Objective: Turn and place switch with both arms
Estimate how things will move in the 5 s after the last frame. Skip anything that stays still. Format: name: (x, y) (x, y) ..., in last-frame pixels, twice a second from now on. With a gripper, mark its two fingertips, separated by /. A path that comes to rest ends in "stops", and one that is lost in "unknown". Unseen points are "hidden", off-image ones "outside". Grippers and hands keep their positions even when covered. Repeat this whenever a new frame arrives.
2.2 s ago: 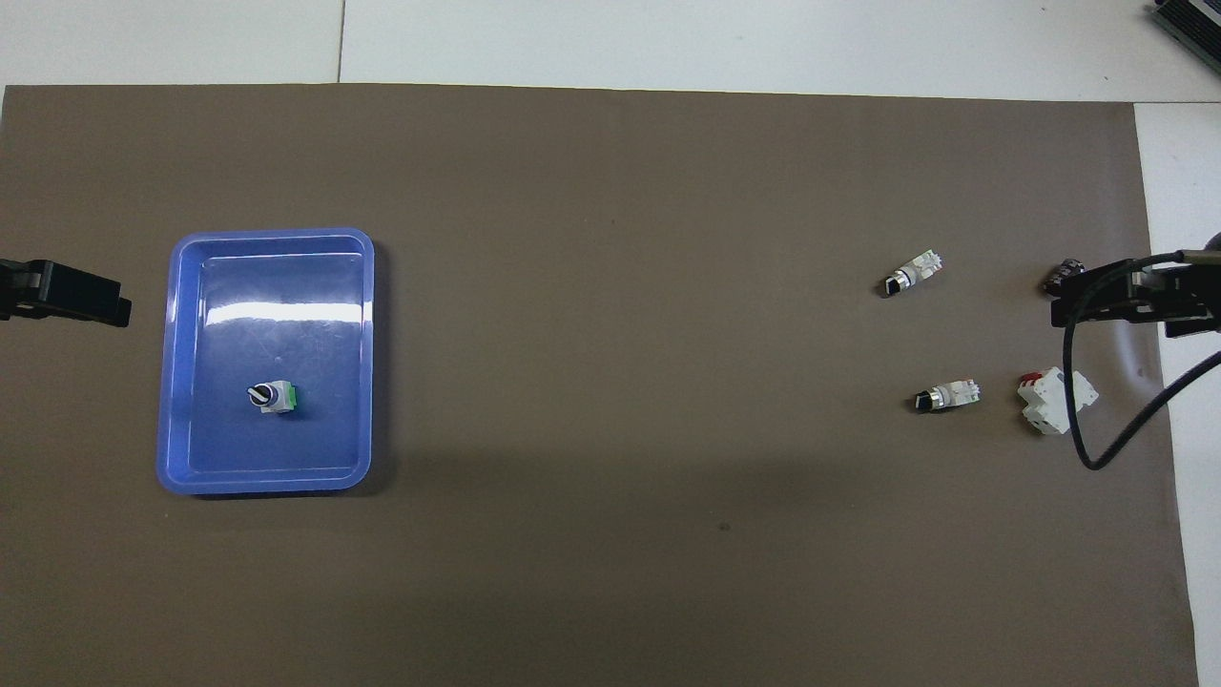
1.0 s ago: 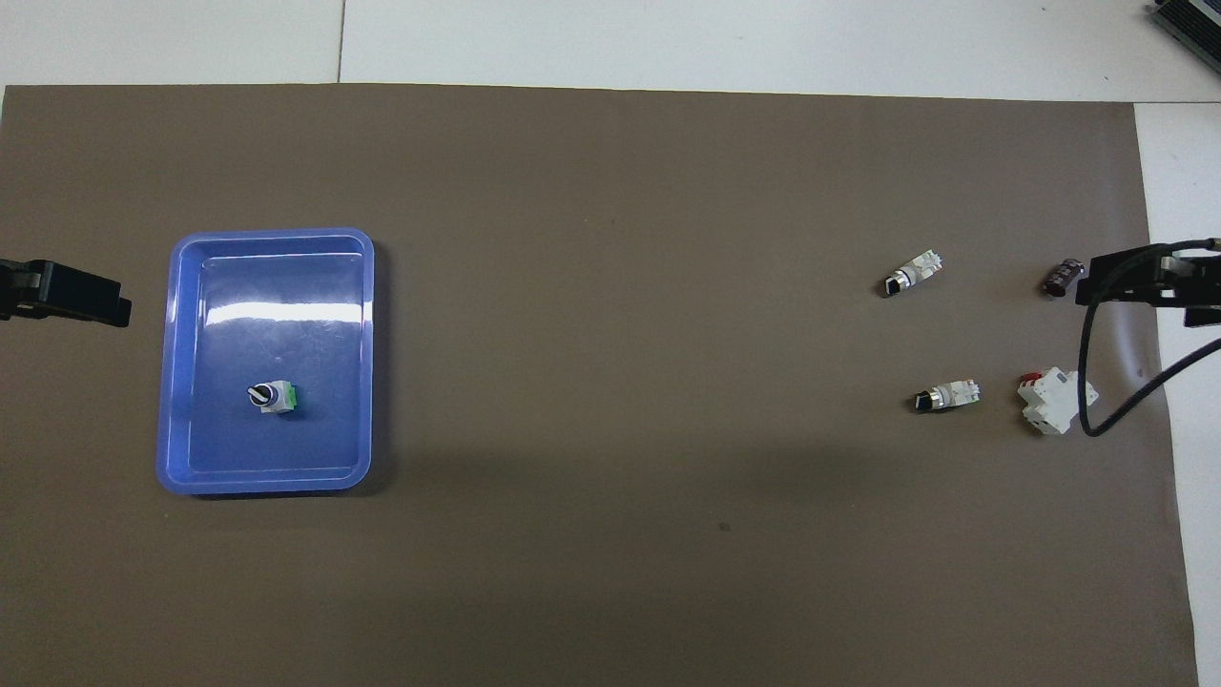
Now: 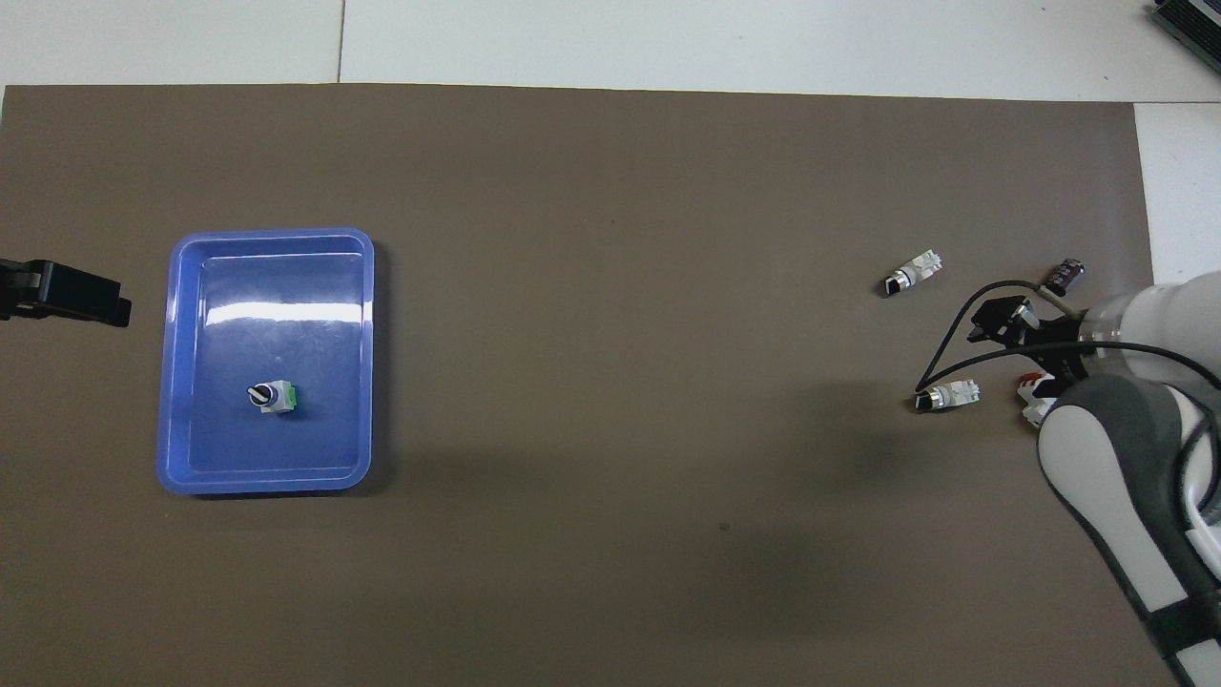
white rotary switch with black knob: (948, 397) (948, 397) (948, 397) (949, 397) (931, 385) (912, 358) (822, 312) (682, 288) (574, 283) (511, 289) (474, 293)
robot's left gripper: (114, 311)/(2, 305) (114, 311)/(2, 305) (114, 311)/(2, 305) (114, 311)/(2, 305) (114, 311)/(2, 305) (114, 311)/(2, 305) (114, 311)/(2, 305) (114, 311)/(2, 305) (114, 311)/(2, 305) (119, 325)/(7, 318) (128, 336)/(17, 328)
robot's right gripper: (1008, 409)/(955, 356) (993, 407)/(956, 348) (965, 425)/(936, 365) (951, 417)/(933, 377) (921, 403)/(911, 380) (898, 371)/(891, 345) (782, 328)/(779, 296) (686, 288)/(687, 252) (566, 322)/(564, 283) (484, 312)/(486, 273) (471, 311)/(473, 273)

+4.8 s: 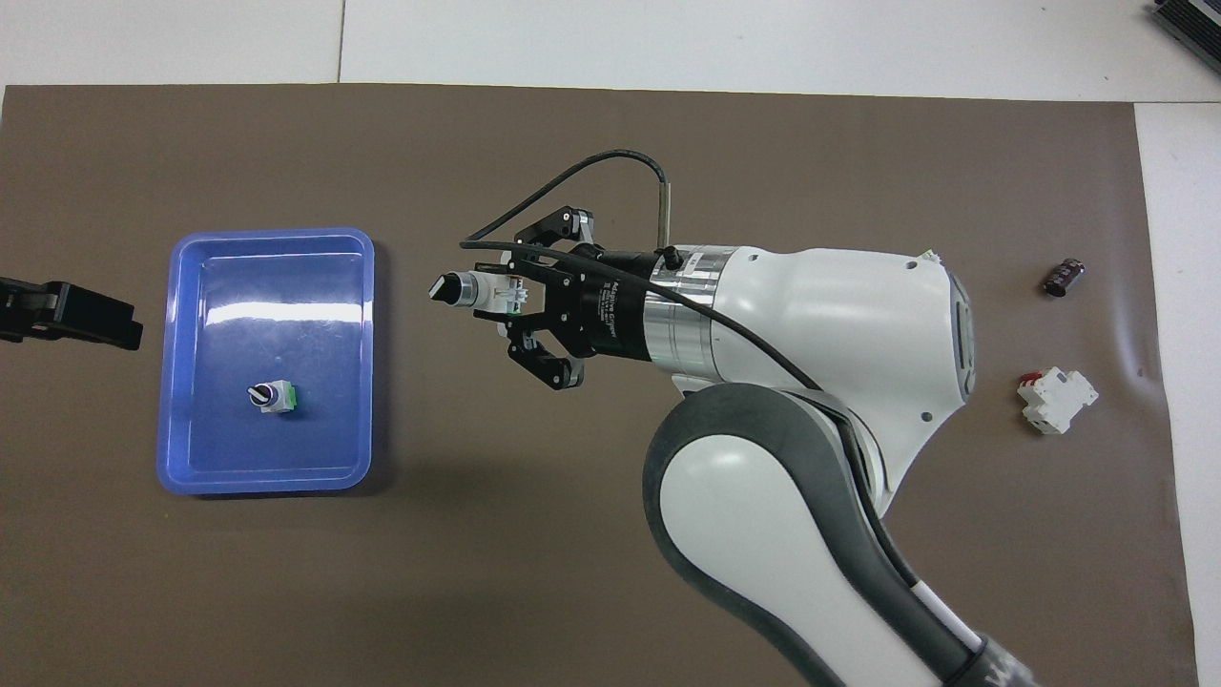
robot's left gripper: (125, 334)/(14, 328) (131, 336)/(19, 327) (142, 334)/(31, 324) (208, 311)/(115, 318) (297, 263)/(222, 302) (385, 218)/(320, 286) (420, 254)/(388, 307) (419, 250)/(400, 309) (426, 254)/(418, 319) (429, 258)/(427, 304) (425, 259)/(426, 302)

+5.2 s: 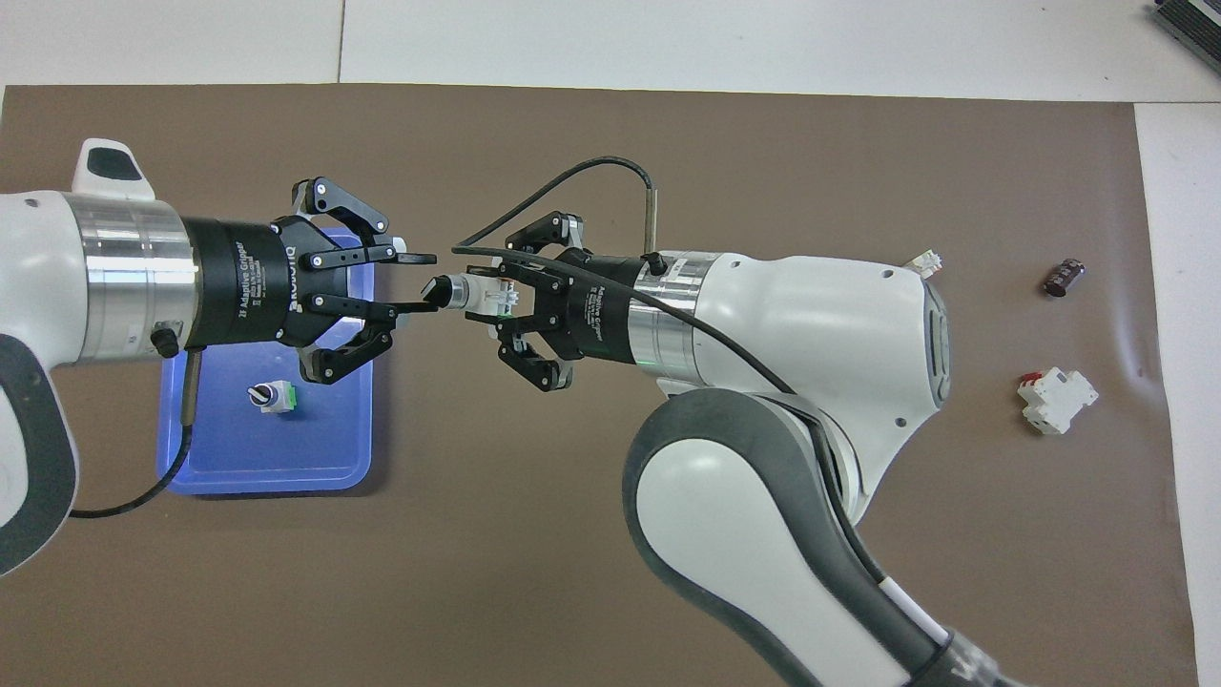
white rotary switch with black knob: (469, 294) (471, 291) (473, 287) (473, 286) (473, 286) (469, 286) (466, 289) (462, 297) (451, 303) (423, 308) (372, 321)
robot's left gripper: (426, 260)/(428, 302) (435, 273)/(436, 294) (434, 275)/(434, 287) (436, 271)/(432, 281) (436, 271)/(430, 278) (437, 274)/(429, 275) (437, 279)/(430, 275) (431, 294)/(426, 286) (421, 304)/(417, 295) (395, 306)/(391, 296) (342, 315)/(337, 305)
robot's right gripper: (467, 314)/(469, 276) (470, 310)/(472, 272) (469, 308)/(471, 270) (468, 306)/(471, 268) (467, 306)/(469, 267) (465, 307)/(468, 269) (464, 309)/(466, 271) (458, 320)/(459, 281) (449, 328)/(450, 289) (461, 333)/(465, 257) (550, 321)/(545, 215)

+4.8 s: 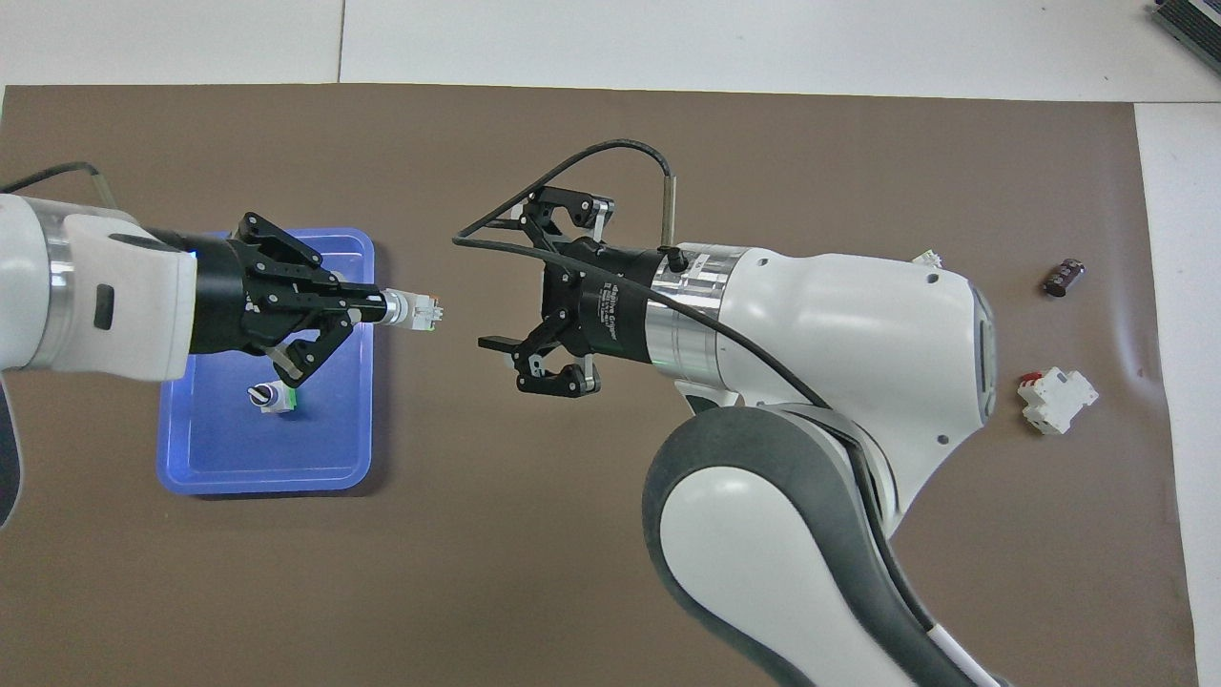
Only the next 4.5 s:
white rotary switch with black knob: (399, 309) (339, 336) (312, 354) (315, 380) (319, 391) stops
robot's left gripper: (369, 307)/(365, 297) (310, 327)/(306, 319) (299, 352)/(295, 344) (303, 379)/(299, 373) (307, 393)/(287, 355) (286, 395)/(235, 336) (230, 374)/(145, 343) (109, 298)/(6, 269) (90, 276)/outside (92, 308)/outside
robot's right gripper: (491, 334)/(496, 226) (673, 312)/(643, 220) (862, 317)/(784, 270) (1021, 297)/(923, 276) (1154, 320)/(1051, 298) (1140, 321)/(1037, 302) stops

